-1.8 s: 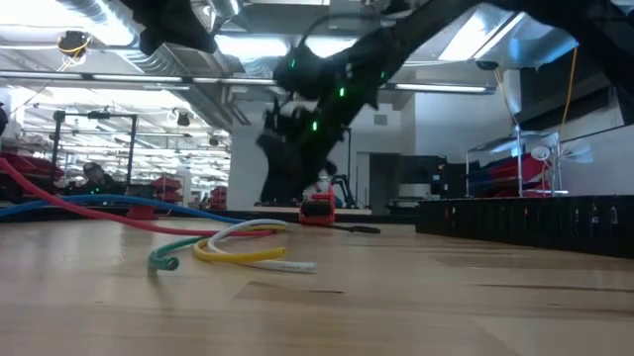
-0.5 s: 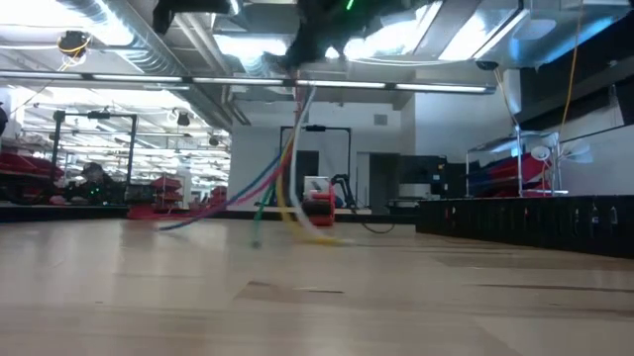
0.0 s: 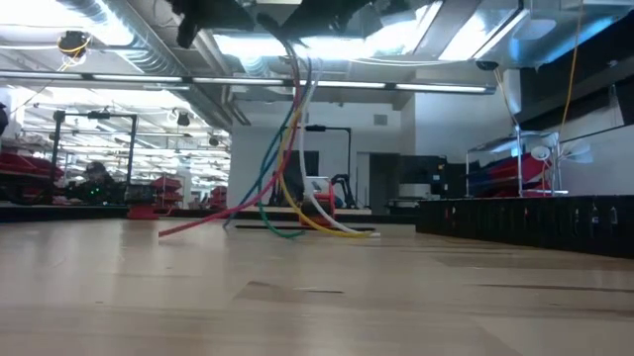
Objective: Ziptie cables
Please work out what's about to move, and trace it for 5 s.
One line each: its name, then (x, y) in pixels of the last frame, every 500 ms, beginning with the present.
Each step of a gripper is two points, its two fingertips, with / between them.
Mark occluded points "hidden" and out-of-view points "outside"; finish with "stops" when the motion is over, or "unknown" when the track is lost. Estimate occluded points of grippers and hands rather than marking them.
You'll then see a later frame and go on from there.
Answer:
multicolored cable bundle: (282, 158) (290, 153) (289, 156) (318, 173) (346, 190) (351, 192) (349, 189) (341, 181) (320, 163) (303, 148) (295, 146)
black zip tie: (305, 228) (305, 228) (305, 228) (247, 228) (190, 227) (200, 203) (227, 173) (247, 130) (258, 68) (267, 17) (266, 15)
robot's left gripper: (255, 29)/(255, 29) (269, 35)/(269, 35) (263, 60)/(263, 60) (175, 166)/(175, 166) (140, 201)/(139, 199) (179, 206)/(181, 204) (187, 235)/(187, 235) (255, 76)/(255, 76) outside (301, 9)/(301, 9) (298, 8)/(298, 8)
robot's right gripper: (281, 27)/(281, 28) (284, 35)/(284, 35) (293, 46)/(293, 46) (326, 120)/(326, 120) (325, 135)/(326, 135) (323, 134)/(324, 135) (324, 135)/(324, 135) (315, 99)/(315, 100) (295, 43)/(295, 43) (288, 34)/(288, 35) (286, 32)/(287, 33)

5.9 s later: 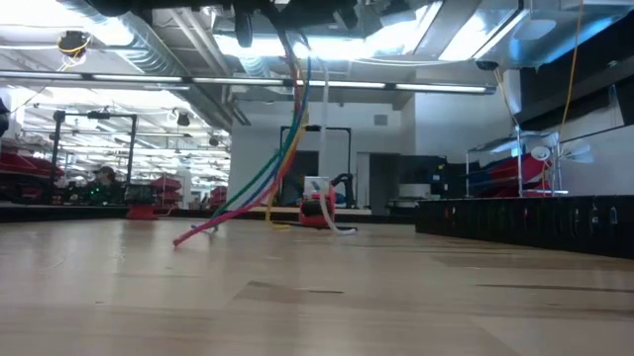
multicolored cable bundle: (282, 143) (282, 121) (293, 124) (342, 153) (352, 164) (362, 174) (367, 178) (365, 172) (361, 156) (341, 148) (325, 147)
black zip tie: (263, 10) hidden hidden (233, 47) (219, 122) (205, 197) (199, 227) (213, 201) (241, 97) (273, 29) (285, 24)
robot's left gripper: outside outside outside (233, 52)/(233, 52) (167, 178)/(167, 178) (152, 231)/(149, 230) (177, 221)/(168, 219) (182, 235)/(182, 235) (262, 78)/(262, 78) (297, 7)/(297, 7) outside
robot's right gripper: (280, 16)/(281, 16) outside outside (319, 48)/(319, 48) (331, 112)/(332, 113) (327, 110)/(327, 111) (327, 111)/(328, 111) (328, 109)/(328, 110) (346, 51)/(346, 51) (313, 40)/(313, 40) (308, 41)/(308, 41)

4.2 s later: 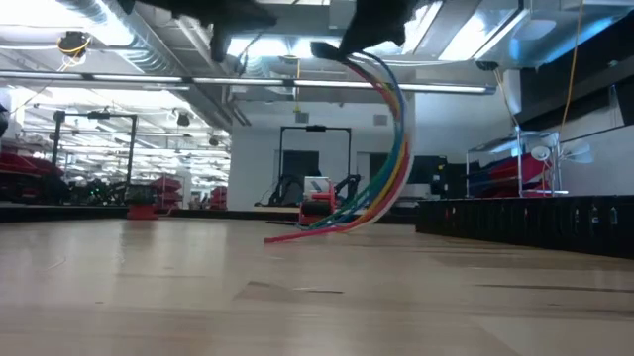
multicolored cable bundle: (359, 148) (331, 148) (321, 146) (313, 146) (312, 158) (309, 181) (302, 185) stops
black zip tie: (254, 40) (284, 24) (286, 24) (289, 28) (287, 59) (291, 107) (296, 113) (289, 115) (287, 116) (287, 118) (287, 123)
robot's left gripper: (278, 23)/(278, 23) outside outside (324, 8)/(324, 8) (319, 33)/(319, 33) (297, 110)/(297, 110) (299, 116)/(299, 116) (302, 107)/(302, 107) (302, 106)/(302, 106) (302, 107)/(302, 106) (260, 135)/(257, 123)
robot's right gripper: (337, 49)/(338, 49) (312, 46)/(313, 47) (304, 35)/(304, 35) (292, 32)/(292, 32) (285, 58)/(288, 61) (284, 78)/(293, 85) (306, 68)/(316, 78) (312, 85)/(322, 100) (300, 82)/(309, 99) (301, 86)/(301, 88) (304, 94)/(304, 94)

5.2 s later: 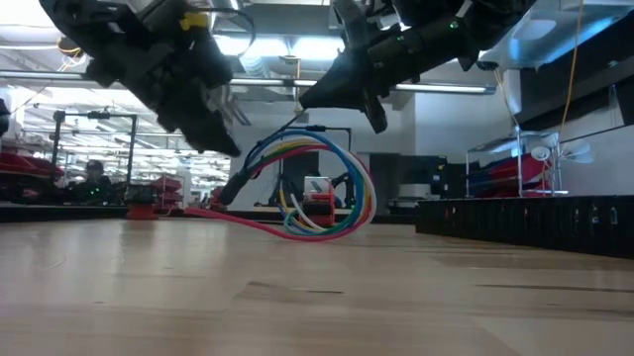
multicolored cable bundle: (304, 187) (304, 187) (302, 188) (281, 186) (283, 187) (283, 188) (283, 188) (292, 192) (293, 194) (289, 192) (276, 192)
black zip tie: (287, 124) (287, 124) (290, 124) (280, 117) (278, 113) (278, 114) (281, 116) (286, 106) (288, 109) (283, 111) (263, 109)
robot's left gripper: (238, 156)/(231, 147) (240, 178)/(230, 170) (247, 198)/(241, 191) (196, 184)/(195, 183) (206, 174)/(202, 167) (268, 109)/(269, 95) (278, 137)/(279, 132) (275, 158)/(276, 157) (276, 173)/(276, 171) (274, 146)/(276, 135) (225, 115)/(224, 103)
robot's right gripper: (304, 94)/(304, 94) (304, 94)/(304, 94) (304, 94)/(304, 94) (303, 72)/(303, 72) (296, 57)/(296, 57) (295, 63)/(295, 63) (296, 64)/(296, 64) (296, 34)/(296, 34) (299, 24)/(299, 24) (299, 26)/(299, 26) (303, 60)/(305, 63)

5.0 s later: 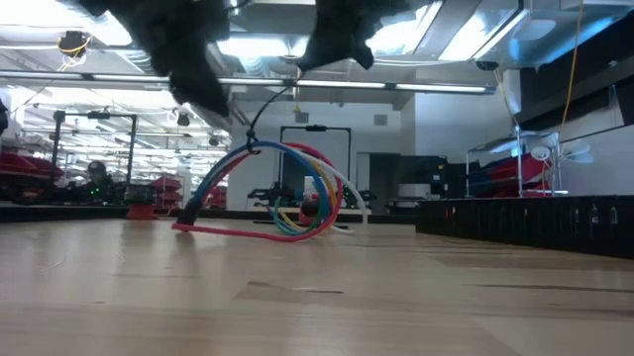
multicolored cable bundle: (276, 192) (278, 192) (274, 197) (256, 226) (253, 231) stops
black zip tie: (263, 109) (278, 117) (231, 125) (125, 241) (104, 266) stops
black zip tie: (301, 224) (301, 224) (301, 224) (301, 224) (301, 224) (303, 223) (271, 135) (248, 66) (248, 59) (248, 52) (227, 51)
robot's left gripper: (225, 115)/(224, 103) (188, 177)/(185, 171) (204, 167)/(202, 161) (204, 167)/(205, 159) (202, 169)/(206, 160) (203, 167)/(207, 159) (222, 109)/(224, 101) (232, 58)/(233, 38) (245, 48)/(243, 26) (246, 29)/(245, 28) (233, 16)/(233, 16)
robot's right gripper: (303, 60)/(305, 63) (328, 93)/(340, 107) (347, 38)/(355, 53) (322, 151)/(328, 158) (335, 221)/(339, 220) (342, 227)/(342, 226) (291, 117)/(291, 117) (258, 47)/(258, 47) (253, 38)/(253, 38) (252, 35)/(252, 35) (282, 41)/(289, 49)

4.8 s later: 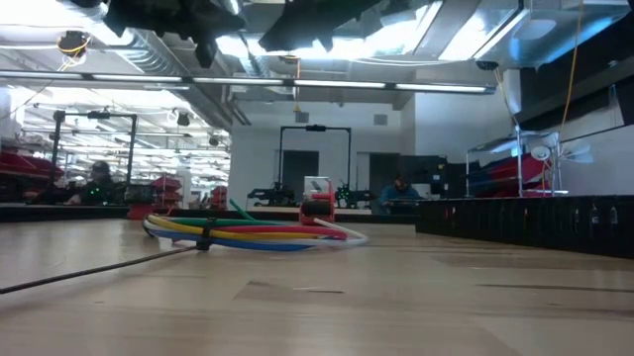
multicolored cable bundle: (253, 231) (253, 231) (253, 231) (259, 232) (270, 229) (283, 186) (275, 140) (262, 163) (235, 211) (232, 219) (236, 216)
black zip tie: (104, 266) (104, 266) (104, 266) (152, 255) (215, 235) (251, 138) (235, 37) (197, 95) (115, 228) (99, 244) (99, 232)
black zip tie: (248, 47) (196, 57) (151, 83) (145, 86) (148, 80) (151, 69) (160, 57) (166, 80) (144, 158) (139, 173) (139, 173)
robot's left gripper: (243, 23)/(243, 23) (205, 47)/(205, 47) (161, 65)/(161, 65) (155, 58)/(155, 58) (163, 45)/(163, 45) (158, 33)/(158, 33) (176, 19)/(176, 19) (192, 21)/(192, 21) (171, 106)/(171, 106) (173, 116)/(173, 116) (179, 112)/(179, 112)
robot's right gripper: (264, 36)/(267, 39) (273, 77)/(279, 92) (202, 128)/(214, 141) (161, 190)/(194, 195) (204, 244)/(218, 243) (228, 109)/(229, 109) (211, 52)/(212, 53) (199, 64)/(200, 65) (153, 138)/(169, 143) (141, 82)/(172, 99) (138, 118)/(155, 128)

